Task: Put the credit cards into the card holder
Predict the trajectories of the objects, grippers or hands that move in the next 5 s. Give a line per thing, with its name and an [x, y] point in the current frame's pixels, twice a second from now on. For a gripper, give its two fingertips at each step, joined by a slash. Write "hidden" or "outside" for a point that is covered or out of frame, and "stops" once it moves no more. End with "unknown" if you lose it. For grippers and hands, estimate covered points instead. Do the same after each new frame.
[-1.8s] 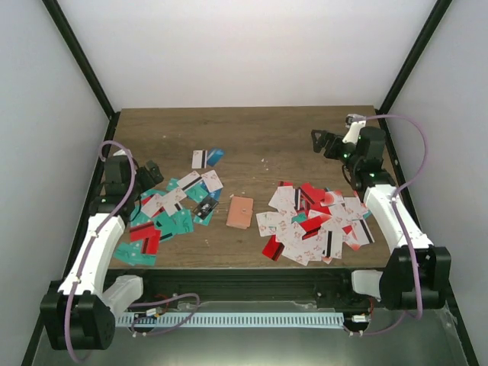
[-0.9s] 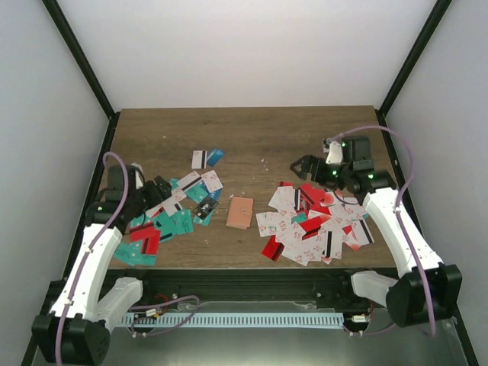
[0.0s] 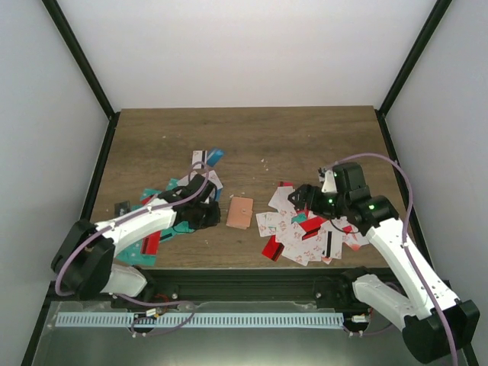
robot's left gripper: [218, 221]/[218, 220] [224, 218]/[229, 217] [226, 215]/[237, 213] [230, 213]/[241, 211] [238, 213]/[239, 213] [236, 207]/[236, 207] [233, 208]/[234, 208] stops
robot's right gripper: [289, 198]/[307, 205] [290, 204]/[308, 213] [290, 205]/[308, 214] [289, 204]/[308, 213] [286, 206]/[304, 214] [253, 210]/[271, 214] [243, 208]/[259, 212] [242, 206]/[254, 209] [245, 209]/[253, 211] [267, 216]/[272, 216] [254, 214]/[268, 214]

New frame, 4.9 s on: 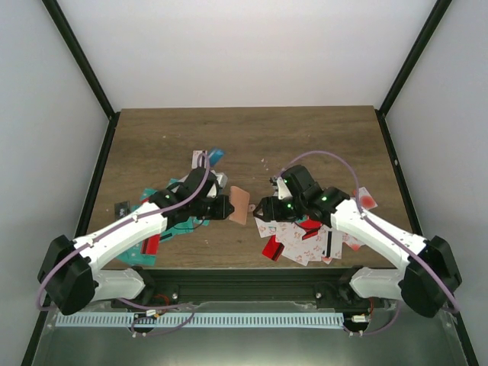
pink card holder: [239, 205] [239, 204] [239, 203] [239, 206] [239, 218] [238, 229] [237, 229] [237, 229] [236, 229] [230, 233] [228, 234]
robot's left gripper: [233, 210]/[233, 210] [233, 208]/[233, 208] [233, 208]/[233, 208] [233, 208]/[233, 208] [225, 222]/[229, 222] [216, 226]/[233, 226] [222, 225]/[240, 226] [224, 224]/[240, 225] [217, 223]/[227, 224] [208, 235]/[214, 235] [209, 226]/[218, 227]
robot's right gripper: [254, 213]/[269, 213] [251, 211]/[265, 211] [252, 208]/[258, 208] [252, 207]/[253, 207] [252, 220]/[253, 220] [252, 226]/[253, 226] [251, 223]/[251, 223] [251, 224]/[252, 224] [253, 224]/[254, 224] [259, 230]/[260, 231] [259, 233]/[264, 232]

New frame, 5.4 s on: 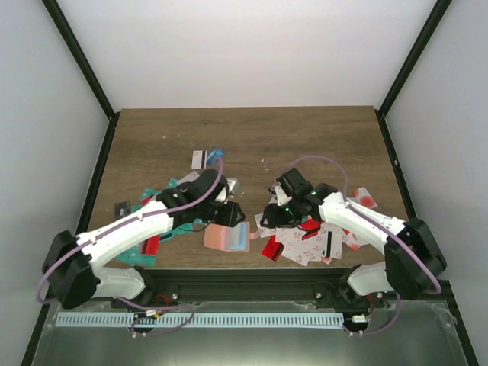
white floral credit card: [284, 198] [284, 198] [284, 198] [284, 198] [285, 198] [287, 198] [285, 196] [279, 184] [274, 171] [255, 176] [217, 212]
robot's left gripper: [236, 216]/[244, 218] [259, 218]/[269, 220] [275, 211]/[282, 211] [278, 206]/[282, 206] [276, 210]/[279, 211] [275, 210]/[278, 211] [262, 191]/[273, 191] [257, 177]/[268, 171] [267, 165]/[271, 162] [258, 169]/[258, 169] [212, 219]/[212, 219]
robot's right gripper: [261, 223]/[273, 223] [286, 218]/[304, 222] [291, 204]/[306, 211] [287, 207]/[300, 215] [285, 208]/[295, 215] [291, 214]/[291, 214] [291, 208]/[291, 208] [286, 181]/[286, 181] [281, 173]/[281, 173] [275, 175]/[277, 181] [244, 213]/[254, 218]

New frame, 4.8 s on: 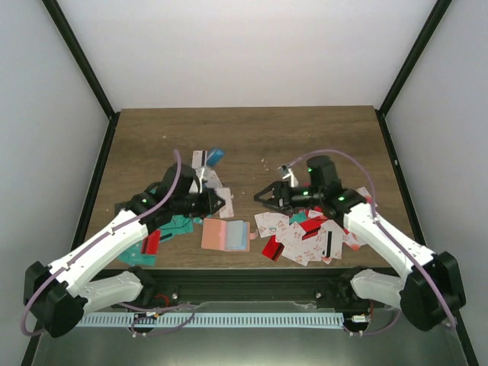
white floral credit card: [224, 203] [204, 231] [201, 235] [200, 235] [195, 235] [197, 230] [206, 215] [214, 213] [220, 217] [221, 224] [220, 229]
robot's left gripper: [224, 203]/[225, 203] [203, 231]/[203, 230] [201, 236]/[201, 235] [200, 236]/[200, 236] [193, 234]/[194, 234] [195, 232]/[195, 232] [207, 212]/[207, 212] [214, 210]/[214, 210] [221, 215]/[221, 215] [221, 222]/[221, 222] [221, 227]/[221, 227]
robot's right gripper: [255, 198]/[263, 204] [235, 230]/[248, 235] [233, 236]/[247, 240] [225, 234]/[237, 238] [209, 232]/[220, 235] [208, 235]/[215, 237] [211, 235]/[214, 236] [217, 238]/[217, 238] [221, 232]/[221, 232] [230, 228]/[232, 229] [243, 229]/[245, 230]

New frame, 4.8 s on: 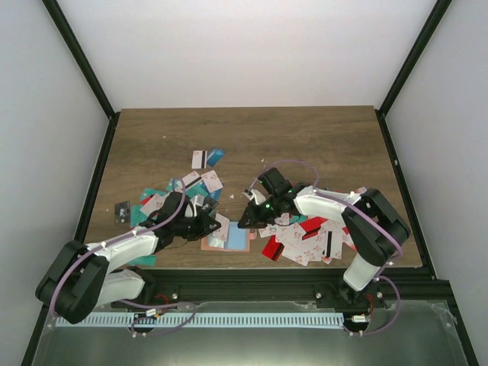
robot's right gripper: [239, 226]/[241, 226] [247, 235]/[249, 236] [248, 238]/[251, 238] stops

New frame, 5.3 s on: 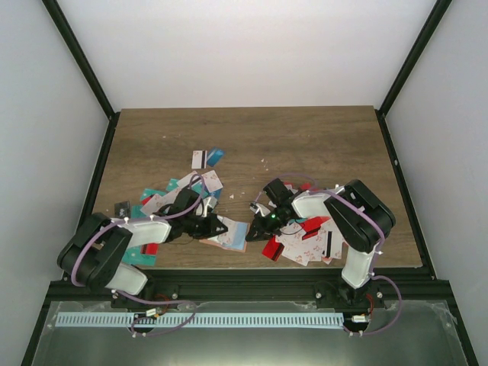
robot's left gripper: [227, 230]/[227, 230] [227, 231]/[227, 230] [227, 232]/[227, 232] [230, 231]/[230, 231] [223, 234]/[229, 232] [218, 236]/[226, 235] [222, 235]/[229, 234] [227, 235]/[235, 235] [225, 230]/[237, 229] [222, 231]/[230, 231] [224, 236]/[227, 236]

